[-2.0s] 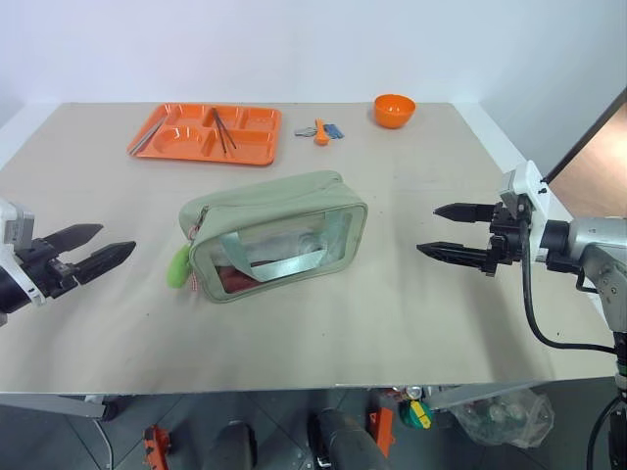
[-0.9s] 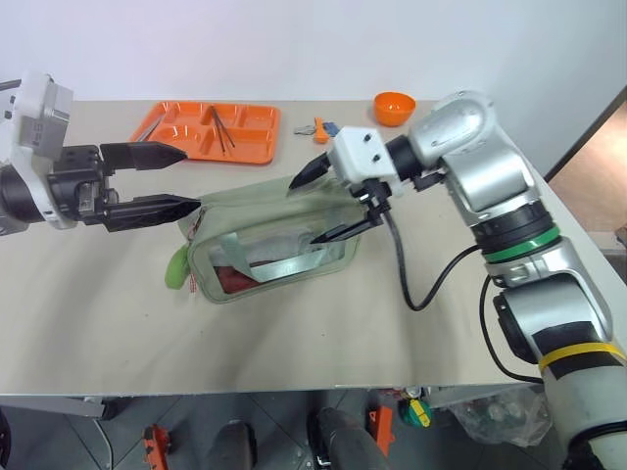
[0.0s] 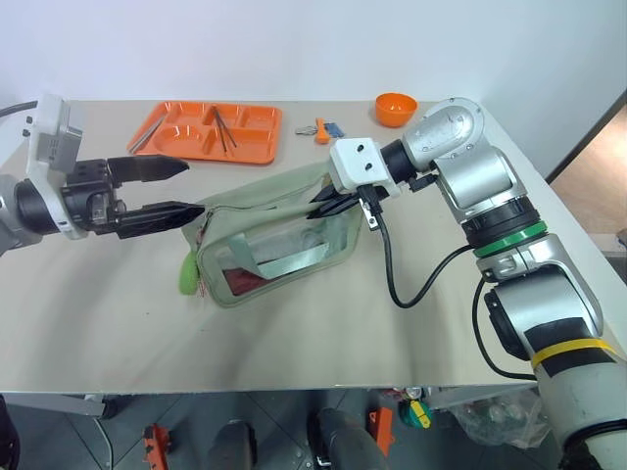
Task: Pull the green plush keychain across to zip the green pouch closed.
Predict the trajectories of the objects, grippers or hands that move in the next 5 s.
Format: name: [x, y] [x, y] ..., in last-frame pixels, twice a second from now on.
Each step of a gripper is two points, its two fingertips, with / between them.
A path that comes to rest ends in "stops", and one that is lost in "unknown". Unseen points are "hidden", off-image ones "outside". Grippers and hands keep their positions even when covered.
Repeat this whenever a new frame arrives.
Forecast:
green zippered pouch: [273, 234] [277, 235] [290, 225] [273, 244] [271, 248] stops
green plush keychain: [190, 272] [190, 265] [186, 229] [183, 223] [179, 226] [179, 226] [179, 226] [179, 226] [174, 227] stops
left gripper: [189, 165]/[206, 209] [190, 172]/[207, 213] [192, 171]/[209, 212] [190, 167]/[207, 208] [184, 166]/[203, 206] [178, 173]/[195, 209] [207, 183]/[218, 228] [209, 185]/[220, 227] [167, 198]/[183, 227] [127, 224]/[151, 241] [154, 225]/[173, 241]
right gripper: [310, 203]/[306, 217] [317, 208]/[312, 224] [319, 199]/[310, 216] [299, 219]/[292, 247] [312, 220]/[309, 261] [366, 208]/[364, 250] [358, 224]/[355, 265] [359, 230]/[351, 255] [357, 236]/[348, 249] stops

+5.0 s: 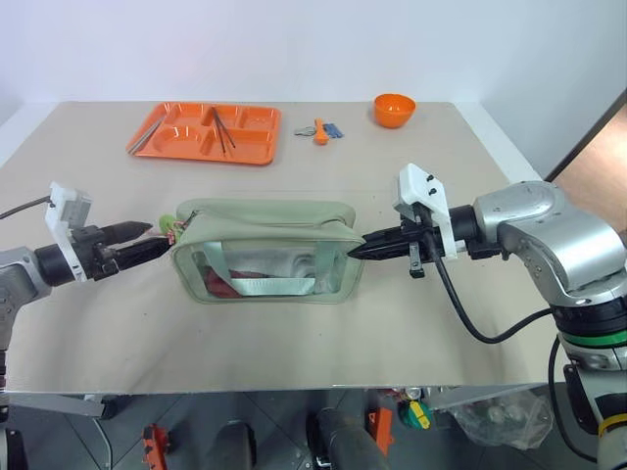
green plush keychain: [171, 228] [173, 228] [169, 222] [164, 211] [227, 185] [249, 222] [246, 218] [244, 215] [242, 211] [244, 209] [246, 208]
left gripper: [154, 225]/[173, 241] [175, 229]/[189, 243] [173, 218]/[180, 227] [168, 201]/[169, 207] [235, 171]/[235, 179] [257, 184]/[257, 217] [215, 202]/[221, 236] [173, 220]/[185, 254] [143, 236]/[161, 268] [168, 237]/[173, 243] [173, 234]/[178, 239]
right gripper: [356, 241]/[347, 254] [356, 241]/[347, 254] [355, 240]/[346, 253] [354, 239]/[345, 252] [352, 237]/[343, 250] [352, 239]/[343, 252] [349, 239]/[340, 252] [346, 239]/[337, 252] [344, 239]/[335, 252] stops

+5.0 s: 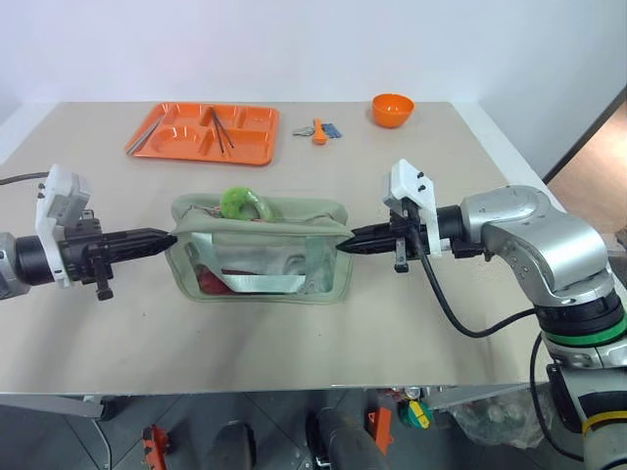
green zippered pouch: [260, 248] [268, 250] [272, 249] stops
green plush keychain: [246, 208] [252, 210] [255, 208] [255, 208] [256, 207] [260, 205] [264, 204] [341, 174] [394, 186] [397, 224] [386, 255]
left gripper: [173, 234]/[178, 239] [180, 233]/[186, 238] [184, 231]/[189, 236] [185, 230]/[190, 235] [186, 229]/[192, 234] [188, 228]/[194, 233] [189, 227]/[195, 232] [190, 227]/[196, 232] [190, 227]/[195, 232] [190, 228]/[195, 233] [180, 228]/[188, 236]
right gripper: [345, 235]/[335, 247] [371, 191]/[367, 224] [303, 144]/[300, 182] [256, 168]/[255, 207] [249, 184]/[248, 217] [254, 185]/[252, 208] [260, 185]/[256, 198] [337, 152]/[332, 164] [390, 168]/[387, 179] [391, 215]/[390, 224] [389, 240]/[387, 253]

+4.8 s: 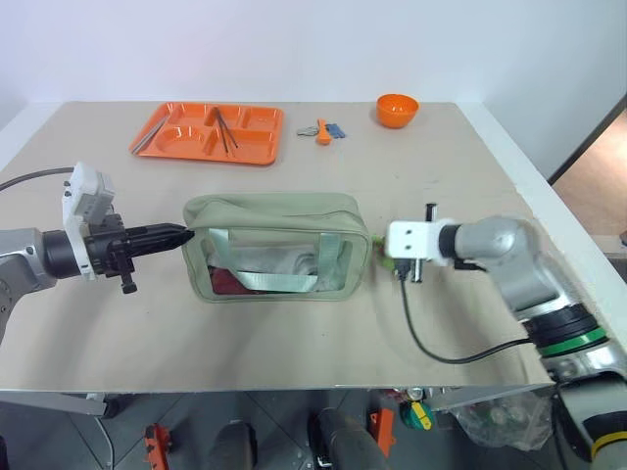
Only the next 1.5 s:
green plush keychain: [388, 253] [382, 258] [377, 263] [374, 265]
left gripper: [190, 228]/[195, 233] [165, 229]/[178, 241] [139, 230]/[161, 249] [117, 245]/[144, 261]
right gripper: [382, 246]/[382, 254] [400, 232]/[395, 253] [419, 219]/[408, 252] [427, 220]/[416, 258]

